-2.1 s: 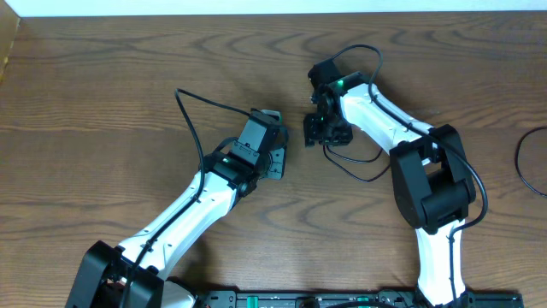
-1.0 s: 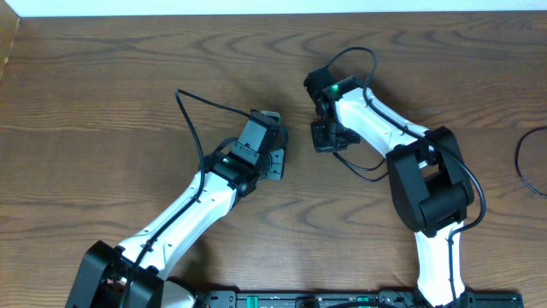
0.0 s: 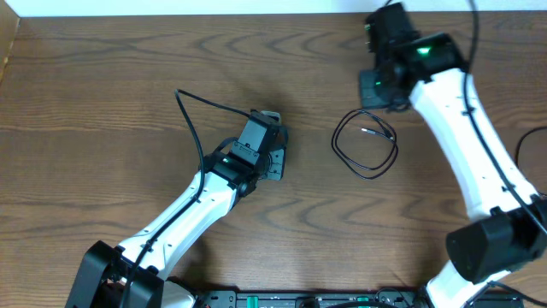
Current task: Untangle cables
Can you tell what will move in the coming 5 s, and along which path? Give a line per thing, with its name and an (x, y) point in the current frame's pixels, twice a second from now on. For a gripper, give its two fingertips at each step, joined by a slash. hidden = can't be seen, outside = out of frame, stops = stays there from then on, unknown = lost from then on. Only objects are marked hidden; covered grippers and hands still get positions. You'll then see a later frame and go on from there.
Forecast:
coiled black USB cable: (364, 144) (364, 144) (364, 144) (364, 144) (364, 144) (367, 144) (356, 136) (333, 130) (318, 132) (341, 120) (406, 106)
robot's right gripper: (381, 96)/(381, 96) (379, 99)/(405, 100) (375, 128)/(400, 130) (379, 140)/(406, 144) (380, 151)/(409, 156) (397, 152)/(415, 157) (398, 149)/(398, 149) (348, 133)/(348, 133) (338, 109)/(338, 109) (365, 83)/(365, 83) (470, 8)/(470, 8)

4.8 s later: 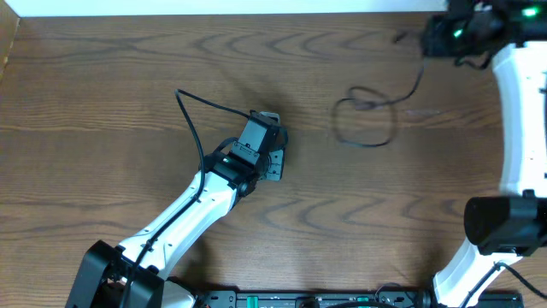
coiled black USB cable: (374, 107) (454, 105) (519, 102) (523, 99) (525, 96) (526, 95) (526, 96) (527, 92) (528, 88) stops
robot's left gripper: (260, 152)/(280, 156) (260, 152)/(280, 156) (262, 153)/(283, 157) (286, 155)/(305, 162) (293, 157)/(313, 165) (293, 157)/(313, 165) (295, 155)/(314, 163) stops
robot's right gripper: (424, 40)/(424, 40) outside outside outside outside outside (508, 79)/(539, 108) (497, 97)/(523, 126) (523, 88)/outside (545, 72)/outside outside

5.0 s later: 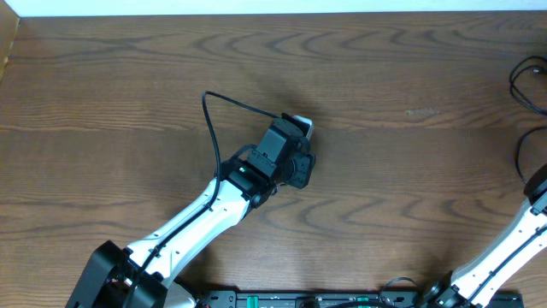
robot's left gripper: (296, 153)/(315, 161) (284, 140)/(305, 147) (249, 128)/(272, 132) (216, 125)/(240, 127) (200, 129)/(226, 130) (198, 128)/(224, 130) (181, 126)/(208, 128) (192, 127)/(217, 132) (190, 135)/(216, 140) (182, 161)/(207, 165) (179, 172)/(204, 175)
robot's right gripper: outside outside outside (492, 45)/(545, 67) (442, 62)/(496, 76) (439, 87)/(491, 102) (419, 93)/(472, 100) (422, 116)/(476, 122) (421, 114)/(474, 120) (424, 146)/(476, 153) (423, 152)/(475, 160)

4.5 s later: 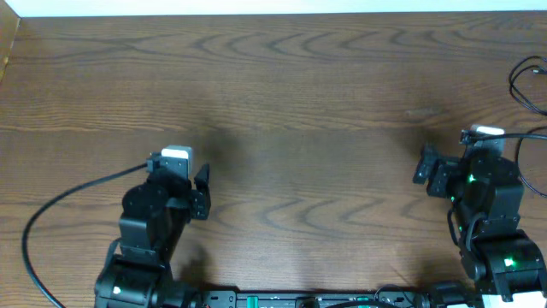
robot's left gripper: (182, 161)/(207, 165) (179, 172)/(204, 175) (179, 172)/(204, 175) (179, 172)/(204, 175) (172, 180)/(198, 182) (144, 206)/(172, 204) (152, 199)/(178, 197) (164, 187)/(187, 185) (159, 175)/(183, 173) stops
robot's right gripper: (424, 146)/(476, 153) (423, 152)/(475, 160) (421, 167)/(472, 175) stops

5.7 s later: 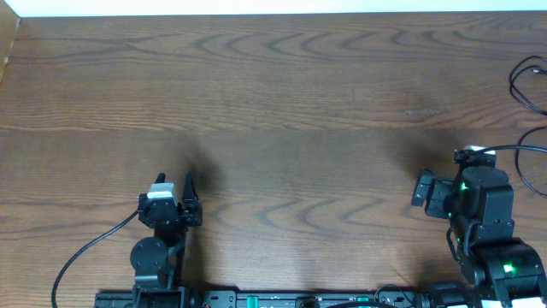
robot's right gripper: (421, 171)/(472, 179) (421, 171)/(472, 179) (420, 173)/(471, 180) (432, 171)/(483, 180) (424, 176)/(471, 183) (426, 166)/(475, 171) (416, 169)/(463, 172) stops

